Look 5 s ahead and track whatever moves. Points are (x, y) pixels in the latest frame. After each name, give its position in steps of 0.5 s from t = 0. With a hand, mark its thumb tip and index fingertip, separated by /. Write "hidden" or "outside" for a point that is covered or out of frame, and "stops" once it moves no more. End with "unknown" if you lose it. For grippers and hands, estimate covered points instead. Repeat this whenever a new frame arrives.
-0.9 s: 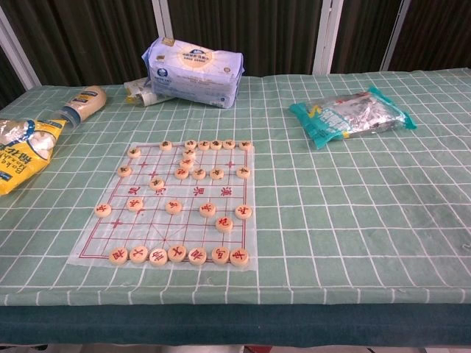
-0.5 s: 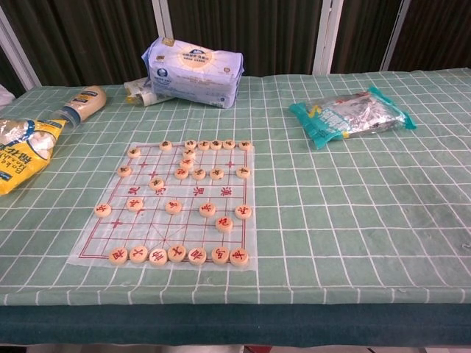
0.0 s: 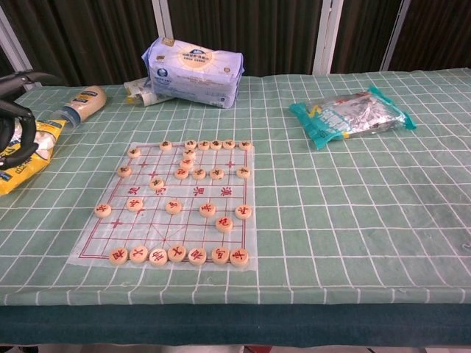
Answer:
five-fingered robot hand: (36, 146)/(60, 81) (108, 139)/(120, 110) (156, 142)/(162, 129) (176, 153)/(182, 141) (189, 158)/(195, 145) (189, 157)/(199, 144) (183, 163)/(194, 152) (183, 164)/(194, 153) (183, 166)/(194, 157) stops

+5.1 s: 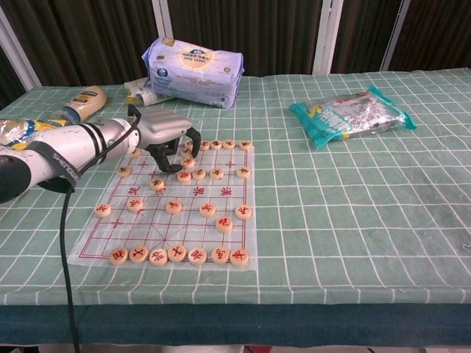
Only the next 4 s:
round wooden xiangqi piece with red character: (187, 163) (186, 164) (201, 152) (238, 152) (243, 153) (246, 156) (248, 162) stops
five-fingered robot hand: (181, 168)/(194, 157) (183, 169)/(192, 160) (197, 160)/(206, 149) (237, 159)/(244, 146) (241, 160)/(247, 148) (242, 163)/(250, 151) (246, 163)/(256, 150) (257, 153)/(277, 124) (266, 152)/(298, 104)

